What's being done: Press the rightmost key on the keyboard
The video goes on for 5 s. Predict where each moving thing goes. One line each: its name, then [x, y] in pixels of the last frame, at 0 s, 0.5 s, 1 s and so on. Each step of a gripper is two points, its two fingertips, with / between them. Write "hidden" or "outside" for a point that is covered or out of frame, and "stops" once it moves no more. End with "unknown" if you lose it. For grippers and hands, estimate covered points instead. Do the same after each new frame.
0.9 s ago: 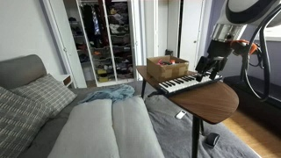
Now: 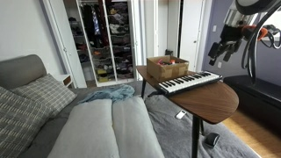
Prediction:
gripper: [225, 61]/[212, 65] [229, 60]/[218, 63] [225, 68]/[222, 69] [222, 72]/[222, 72] [219, 74]/[219, 74] [218, 76]/[218, 76] [217, 76]/[217, 76] [216, 73]/[216, 74] [219, 65]/[214, 67] [221, 56]/[212, 61] [217, 53]/[206, 57]

